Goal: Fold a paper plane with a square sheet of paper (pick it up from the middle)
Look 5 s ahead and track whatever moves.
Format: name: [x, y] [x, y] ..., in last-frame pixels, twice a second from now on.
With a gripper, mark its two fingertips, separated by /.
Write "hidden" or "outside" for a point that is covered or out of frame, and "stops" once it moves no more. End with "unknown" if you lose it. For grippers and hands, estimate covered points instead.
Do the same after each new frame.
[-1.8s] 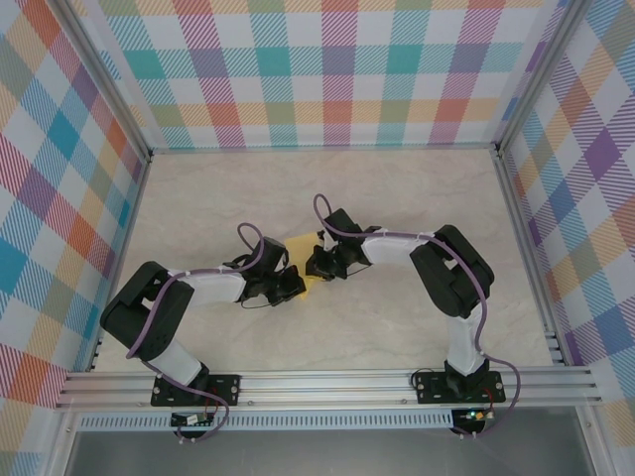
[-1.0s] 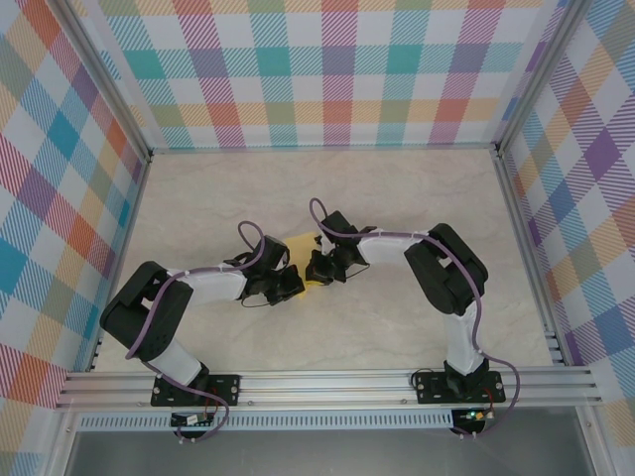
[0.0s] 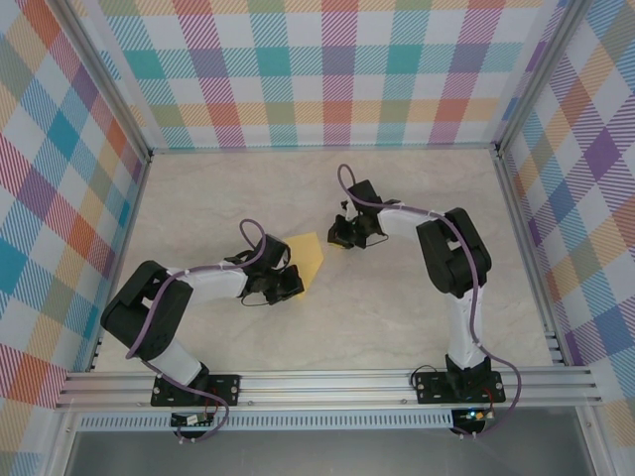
yellow paper sheet: [303, 261] [303, 261] [303, 261] [303, 261] [303, 261] [302, 260] [315, 255] [334, 249] [341, 252] [333, 257] [327, 259]
robot's left gripper: [301, 291]/[301, 291] [302, 275]/[306, 273] [299, 278]/[301, 277] [296, 279]/[297, 278] [296, 278]/[297, 278] [294, 279]/[296, 278] [278, 270]/[296, 263] [268, 257]/[295, 251] [267, 253]/[295, 250] [286, 262]/[309, 271] [301, 265]/[317, 276]
robot's right gripper: [329, 243]/[330, 243] [326, 247]/[335, 251] [316, 254]/[325, 259] [314, 255]/[325, 260] [312, 258]/[322, 262] [313, 262]/[314, 263] [333, 256]/[333, 256] [344, 254]/[344, 254] [341, 239]/[341, 239] [332, 255]/[332, 255] [326, 262]/[326, 262]

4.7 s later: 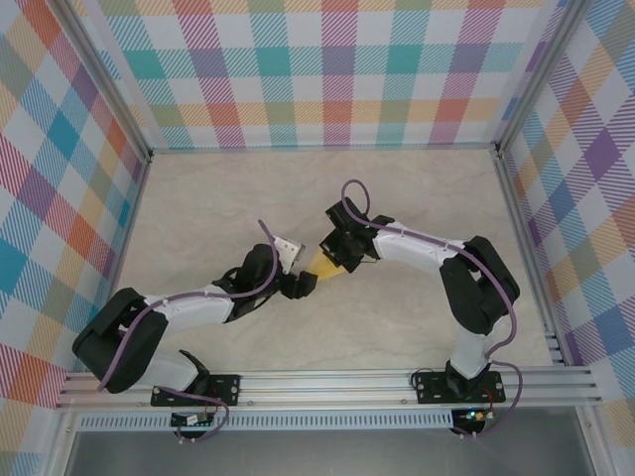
robot's left gripper: [294, 263]/[315, 275] [304, 263]/[318, 274] [308, 261]/[317, 269] [310, 262]/[315, 267] [312, 267]/[313, 268] [315, 263]/[315, 263] [324, 258]/[324, 258] [324, 261]/[324, 261] [322, 265]/[323, 266] stops
robot's right gripper: [328, 257]/[328, 257] [324, 258]/[324, 258] [320, 260]/[320, 260] [318, 260]/[318, 260] [315, 253]/[323, 263] [337, 244]/[350, 253] [335, 258]/[343, 262] [329, 254]/[339, 259] stops

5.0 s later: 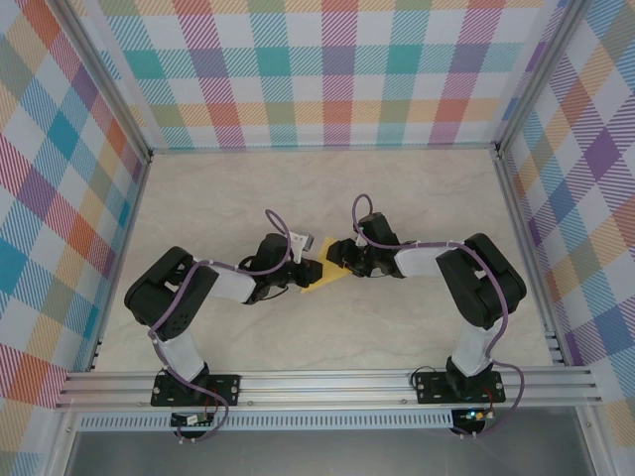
robot's left gripper: [320, 267]/[323, 268] [321, 267]/[322, 267] [322, 268]/[324, 267] [320, 267]/[322, 266] [319, 266]/[320, 265] [317, 264]/[319, 263] [318, 265]/[319, 264] [318, 264]/[322, 261] [313, 264]/[319, 259] [307, 257]/[312, 254] [317, 263]/[319, 262]

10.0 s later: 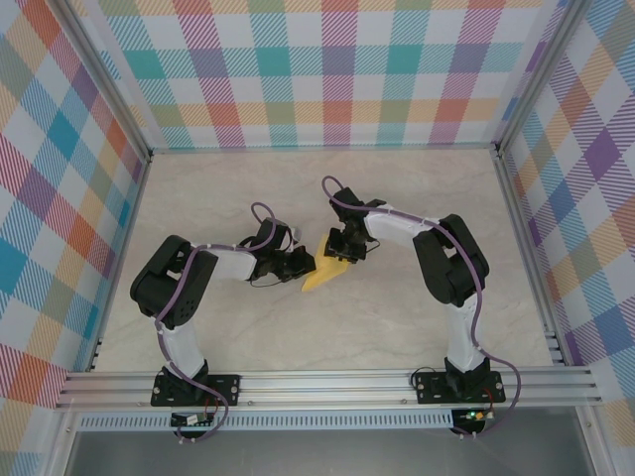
robot's right gripper: [331, 258]/[341, 261] [331, 258]/[341, 261] [330, 253]/[341, 256] [323, 258]/[323, 258] [324, 261]/[324, 261] [331, 255]/[331, 255] [343, 240]/[344, 240] [361, 223]/[362, 224] [332, 250]/[332, 250] [327, 258]/[327, 258] [327, 258]/[327, 259]

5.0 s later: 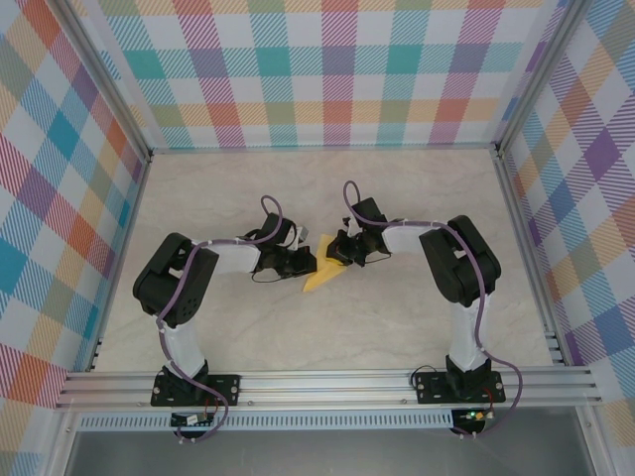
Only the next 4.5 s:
robot's left gripper: [316, 270]/[317, 270] [321, 272]/[322, 271] [323, 280]/[325, 279] [322, 281]/[323, 281] [320, 274]/[322, 273] [317, 280]/[318, 279] [314, 287]/[314, 287] [309, 289]/[309, 289] [323, 267]/[323, 267] [324, 270]/[324, 270]

